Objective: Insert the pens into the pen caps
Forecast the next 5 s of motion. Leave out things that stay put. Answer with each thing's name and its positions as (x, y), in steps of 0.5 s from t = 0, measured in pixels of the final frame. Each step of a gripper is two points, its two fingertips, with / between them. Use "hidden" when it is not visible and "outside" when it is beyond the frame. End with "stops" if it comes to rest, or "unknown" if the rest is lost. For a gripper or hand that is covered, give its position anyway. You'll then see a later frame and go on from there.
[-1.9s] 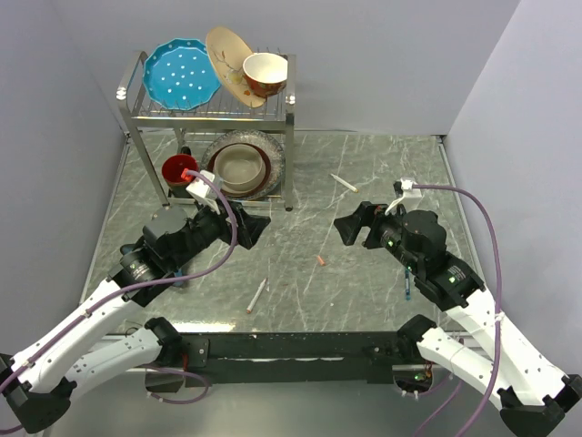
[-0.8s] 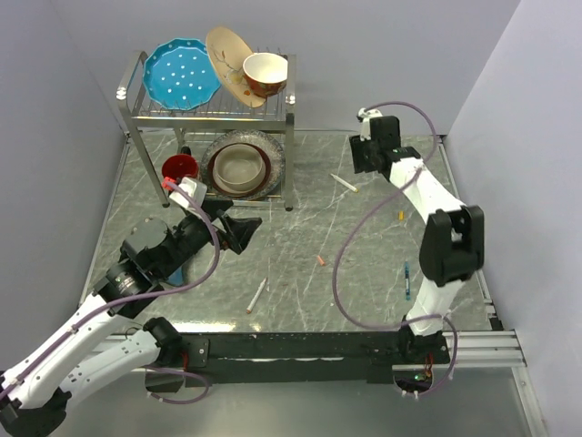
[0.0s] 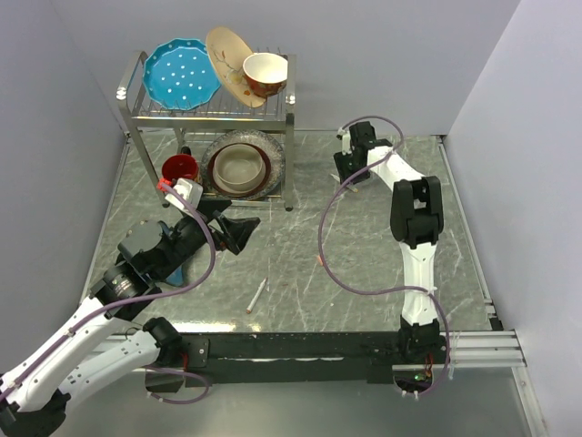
white pen with yellow tip: (344, 183) (344, 183) (349, 186) (333, 210) (290, 228) (281, 229) (277, 228) (264, 214) (249, 216) (244, 226) (245, 226)
robot's left gripper: (230, 201)/(258, 218) (230, 202)/(258, 219) (227, 202)/(255, 221) (245, 229)/(264, 235) (266, 226)/(279, 226) (276, 226)/(282, 226) (281, 228)/(282, 228) (269, 211)/(269, 211) (255, 224)/(256, 225) (247, 227)/(248, 228) (248, 227)/(249, 228)
robot's right gripper: (342, 185)/(354, 182) (348, 188)/(357, 185) (352, 196)/(354, 196) (341, 225)/(344, 225) (289, 240)/(292, 239) (276, 245)/(278, 245) (276, 240)/(278, 239) (299, 230)/(313, 228) (389, 192)/(402, 199) (406, 194)/(414, 200) (402, 200)/(408, 204)

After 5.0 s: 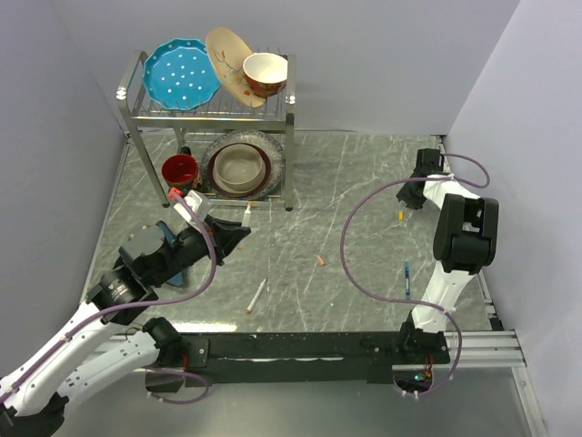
white pen with yellow tip: (245, 226) (244, 226) (243, 225) (243, 225) (242, 225) (242, 225) (243, 225) (241, 225) (244, 228) (256, 246) (268, 259)
yellow pen cap: (401, 216) (400, 218) (398, 224) (397, 227) (397, 227) (397, 227) (397, 227) (395, 228) (368, 240) (333, 239) (303, 228)
robot's left gripper: (248, 227)/(249, 228) (248, 227)/(249, 228) (246, 225)/(247, 226) (246, 225)/(247, 226) (246, 225)/(247, 226) (246, 225)/(247, 226) (246, 225)/(247, 226) (245, 224)/(246, 225) (247, 226)/(248, 227) (260, 255)/(260, 256) (272, 261)/(273, 261)
robot's right gripper: (402, 200)/(408, 204) (398, 206)/(404, 210) (391, 213)/(397, 217) (394, 211)/(400, 216) (400, 212)/(405, 222) (402, 218)/(405, 228) (400, 221)/(403, 231) (401, 227)/(401, 229) (370, 234)/(371, 235) (332, 233)/(333, 234) (299, 218)/(300, 219)

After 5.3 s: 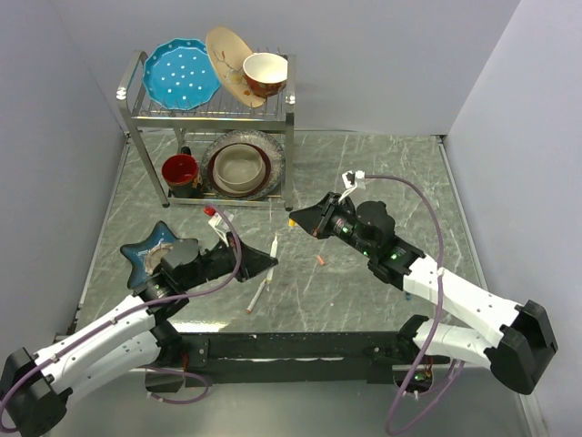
white pen with yellow tip: (273, 259) (272, 260) (272, 260) (273, 260) (274, 259) (274, 258) (275, 257) (278, 259) (272, 256) (265, 254) (263, 265)
yellow pen cap: (291, 222) (281, 227) (278, 231) (280, 228) (281, 228) (281, 228) (281, 230) (282, 236) (275, 234) (268, 232) (266, 245)
robot's left gripper: (276, 259)/(276, 260) (275, 260)/(276, 261) (275, 261)/(275, 262) (276, 262)/(277, 262) (276, 261)/(277, 261) (277, 260)/(278, 260) (278, 257)/(279, 258) (281, 257)/(281, 258) (278, 244)/(278, 245) (269, 256)/(270, 257) (268, 265)/(268, 266)
robot's right gripper: (292, 213)/(293, 213) (281, 217)/(283, 217) (279, 222)/(280, 222) (281, 217)/(282, 217) (282, 218)/(283, 217) (282, 219)/(283, 218) (280, 221)/(282, 221) (281, 229)/(283, 229) (276, 239)/(288, 235) (274, 222)/(289, 213) (257, 226)/(265, 221)

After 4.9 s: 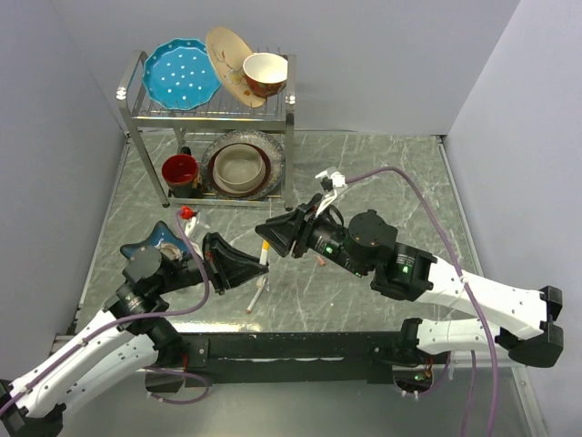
white pen with yellow tip: (263, 264) (265, 274) (274, 277) (275, 281) (271, 285) (266, 290) (263, 290) (264, 261) (269, 240) (284, 256) (288, 263)
yellow pen cap: (266, 244) (269, 253) (278, 258) (278, 261) (273, 266) (267, 271) (265, 273) (266, 242) (270, 220) (285, 236) hidden
robot's left gripper: (268, 265)/(268, 266) (269, 272)/(269, 273) (278, 274)/(279, 274) (278, 278)/(279, 279) (274, 281)/(274, 282) (269, 288)/(269, 288) (266, 287)/(266, 288) (261, 250)/(262, 251) (271, 248)/(272, 248) (285, 261)/(287, 261) (287, 262)/(289, 262)
robot's right gripper: (257, 226)/(267, 220) (264, 240)/(264, 240) (275, 244)/(275, 244) (271, 252)/(272, 251) (264, 256)/(265, 256) (258, 265)/(259, 264) (256, 267)/(257, 266) (268, 279)/(279, 272) (295, 278)/(314, 272) (318, 276)/(338, 273) (320, 283)/(339, 279)

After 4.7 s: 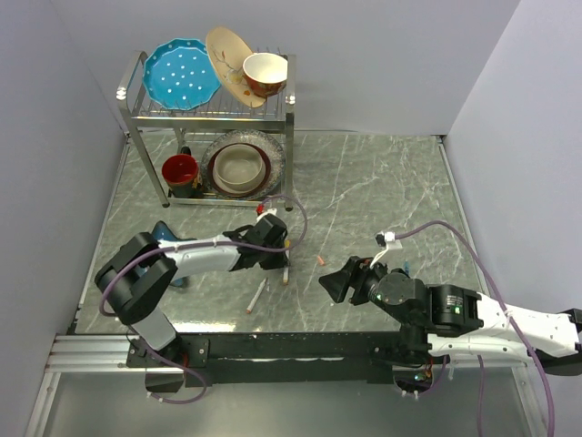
white pen with salmon tip: (256, 296) (256, 296) (256, 296) (256, 296) (252, 294) (259, 292) (280, 287) (287, 286) (289, 283) (285, 273) (270, 260)
robot's left gripper: (285, 264)/(287, 264) (283, 264)/(294, 262) (255, 250)/(279, 252) (249, 276)/(266, 281) (246, 292)/(256, 295) (265, 289)/(265, 289) (289, 282)/(289, 282) (289, 286)/(289, 287) (286, 289)/(289, 296) (290, 296)/(290, 297) (270, 268)/(271, 268)
robot's right gripper: (320, 278)/(339, 275) (318, 287)/(336, 282) (315, 287)/(332, 282) (334, 275)/(347, 272) (338, 273)/(351, 270) (321, 281)/(336, 277) (300, 275)/(313, 272) (287, 269)/(291, 268) (290, 264)/(290, 264) (288, 266)/(290, 265) (301, 250)/(312, 246)

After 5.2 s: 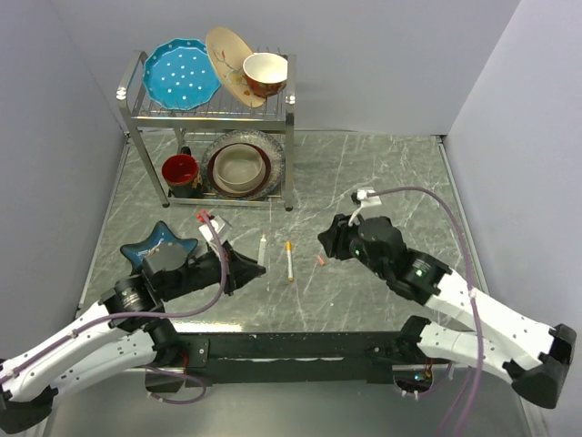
white pen with salmon tip: (262, 255) (264, 262) (261, 266) (261, 266) (265, 265) (281, 269) (286, 268) (282, 267) (286, 271) stops
salmon pen cap: (320, 260) (320, 260) (321, 260) (323, 261) (325, 262) (305, 239) (292, 236) (287, 242) (288, 241) (288, 243) (285, 249)
robot's left gripper: (264, 267)/(264, 268) (265, 276)/(265, 277) (262, 278)/(263, 279) (259, 277)/(260, 278) (268, 280)/(268, 281) (284, 284)/(284, 285) (288, 283)/(289, 283) (286, 281)/(286, 282) (288, 287)/(288, 288) stops
robot's right gripper: (319, 236)/(330, 233) (322, 258)/(332, 255) (314, 257)/(322, 254) (321, 257)/(322, 257) (324, 261)/(326, 260) (302, 228)/(304, 228) (291, 228)/(293, 228) (288, 232)/(289, 232) (289, 231)/(290, 231) (289, 232)/(291, 232) (285, 239)/(287, 238)

